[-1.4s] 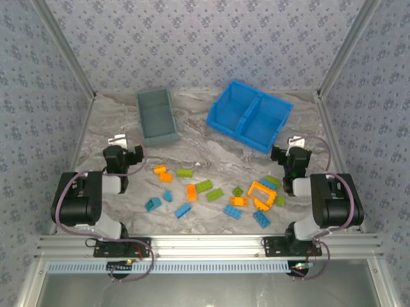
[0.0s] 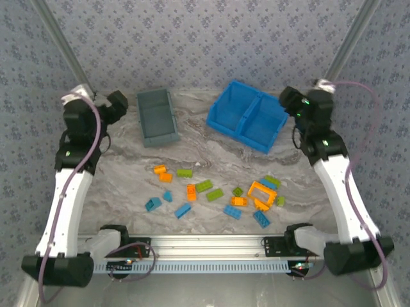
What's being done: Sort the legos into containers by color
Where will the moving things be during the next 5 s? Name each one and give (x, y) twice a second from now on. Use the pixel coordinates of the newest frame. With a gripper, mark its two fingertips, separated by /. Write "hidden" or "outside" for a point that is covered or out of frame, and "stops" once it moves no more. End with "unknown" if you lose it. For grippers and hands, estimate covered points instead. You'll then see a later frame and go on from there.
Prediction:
grey bin: (158, 118) (158, 118) (158, 118) (160, 118) (171, 121) (182, 124) (187, 125) (180, 126) (176, 126) stops
blue two-compartment bin: (250, 116) (246, 116) (243, 116) (240, 116) (238, 117) (239, 118) (240, 119) (234, 122) (231, 124) stops
robot's left gripper: (99, 109)/(120, 95) (130, 138)/(150, 126) (147, 126)/(155, 120) (163, 114)/(166, 112) (177, 125)/(180, 124) (195, 140)/(197, 140) (194, 131)/(197, 131) (172, 117)/(181, 116) (150, 147)/(163, 143) (148, 172)/(163, 167) (138, 209)/(154, 200)
robot's right gripper: (287, 91)/(303, 100) (242, 116)/(257, 121) (244, 117)/(250, 119) (235, 119)/(240, 119) (230, 118)/(235, 118) (240, 120)/(245, 120) (239, 122)/(244, 122) (233, 125)/(238, 125) (227, 126)/(236, 126) (219, 156)/(235, 154) (202, 196)/(218, 189)

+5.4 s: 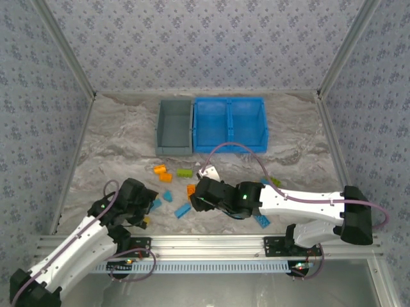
chunky teal lego block: (153, 204) (153, 204) (153, 204) (153, 202) (161, 164) (174, 139) (177, 141) (176, 141) (176, 141) (179, 140) (180, 140)
robot's left gripper: (149, 218)/(156, 198) (155, 215)/(156, 197) (155, 211)/(155, 197) (153, 207)/(154, 196) (150, 163)/(153, 157) (171, 134)/(178, 131) (168, 139)/(183, 134) (169, 125)/(186, 120) (169, 120)/(176, 119) (181, 118)/(188, 117) (171, 122)/(183, 120)
robot's right gripper: (195, 196)/(212, 189) (191, 196)/(208, 189) (176, 203)/(191, 192) (174, 204)/(189, 193) (186, 183)/(203, 174) (198, 160)/(218, 154) (213, 158)/(233, 155) (256, 167)/(276, 172) (259, 168)/(277, 175) (264, 179)/(278, 186) (257, 186)/(269, 191)

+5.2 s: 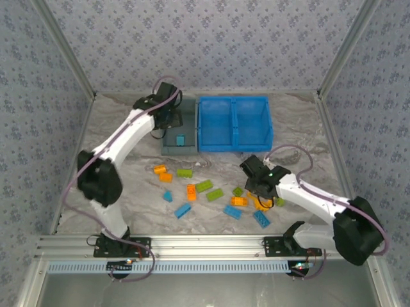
orange lego window frame: (261, 194) (261, 194) (257, 159) (253, 125) (252, 119) (248, 122) stops
green lego brick: (184, 173) hidden hidden (184, 173) (184, 173) (184, 173) (184, 173) (184, 173) (184, 173) (186, 173) (200, 144)
robot's left gripper: (161, 124)/(176, 121) (189, 172)/(207, 176) (195, 166)/(213, 171) (213, 134)/(234, 137) (215, 135)/(236, 138) (212, 135)/(233, 138) (191, 144)/(210, 146) (174, 165)/(191, 160) (175, 178)/(185, 165) (182, 176)/(186, 170) (195, 144)/(198, 141)
robot's right gripper: (252, 185)/(261, 189) (250, 184)/(253, 186) (251, 152)/(252, 153) (244, 113)/(245, 113) (242, 113)/(243, 113) (239, 113)/(247, 114) (237, 97)/(248, 98) (211, 182)/(224, 176) (205, 191)/(220, 182) (207, 190)/(222, 182) (229, 173)/(245, 168)

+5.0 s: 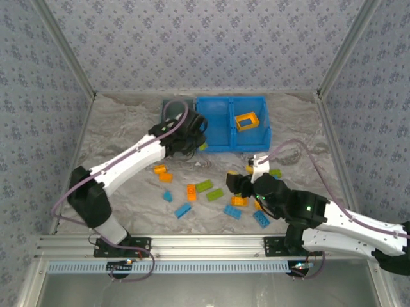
green lego brick: (200, 144) (218, 138) (208, 137) hidden (208, 137) stops
robot's left gripper: (196, 143)/(199, 140) (217, 133)/(220, 133) (208, 134)/(221, 132) (201, 144)/(224, 142) (187, 177)/(208, 174) (192, 175)/(211, 173) (199, 181)/(218, 180) (204, 196)/(223, 200) (202, 188)/(222, 191) (200, 175)/(221, 177) (191, 175)/(213, 177)
robot's right gripper: (229, 172)/(246, 168) (235, 162)/(253, 159) (247, 168)/(265, 169) (251, 196)/(269, 196) (252, 206)/(269, 205) (257, 201)/(270, 201) (259, 199)/(272, 201) (260, 205)/(269, 206) (257, 178)/(262, 179) (249, 130)/(254, 131) (245, 125)/(255, 128)

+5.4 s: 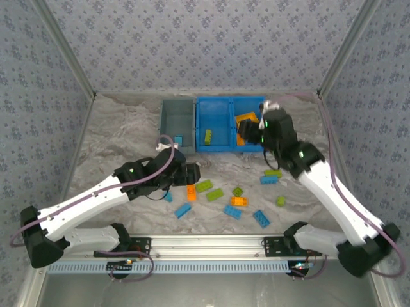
blue lego brick: (183, 210) (183, 210) hidden hidden (170, 139) (174, 134) (168, 141) stops
orange lego brick: (192, 193) (192, 193) (192, 193) (192, 193) (192, 193) (192, 193) (192, 193) (192, 193) (191, 191) (187, 184) (185, 183)
robot's left gripper: (173, 174)/(195, 172) (169, 205)/(186, 210) (176, 210)/(187, 214) (177, 203)/(182, 206) (170, 142)/(175, 142) (174, 131)/(179, 131) (167, 136)/(178, 136) (169, 123)/(185, 123) (152, 170)/(173, 169) (150, 180)/(168, 178) (154, 184)/(172, 181)
robot's right gripper: (243, 124)/(256, 125) (218, 212)/(230, 204) (216, 206)/(229, 199) (216, 199)/(229, 192) (215, 171)/(229, 167) (210, 169)/(224, 166) (212, 168)/(227, 165) (214, 177)/(230, 175) (204, 198)/(219, 186) (201, 185)/(215, 174) (205, 179)/(212, 175)

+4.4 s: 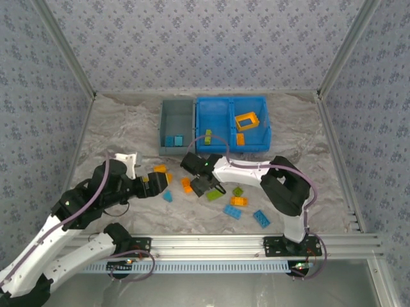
green lego brick: hidden (209, 180) hidden hidden (219, 138) (223, 140) stops
robot's left gripper: (148, 180)/(167, 178) (154, 182)/(172, 180) (160, 180)/(178, 177) (176, 166)/(198, 167) (176, 167)/(198, 169) (165, 171)/(187, 171) (152, 180)/(170, 177) (155, 205)/(172, 197) (163, 199)/(174, 194) (164, 200)/(170, 197) (175, 151)/(180, 148)
robot's right gripper: (201, 188)/(215, 177) (205, 179)/(213, 174) (211, 163)/(218, 161) (209, 134)/(216, 134) (209, 135)/(219, 135) (209, 116)/(222, 116) (201, 176)/(213, 169) (192, 218)/(204, 206) (192, 216)/(204, 205) (192, 214)/(204, 204) (199, 177)/(215, 170)

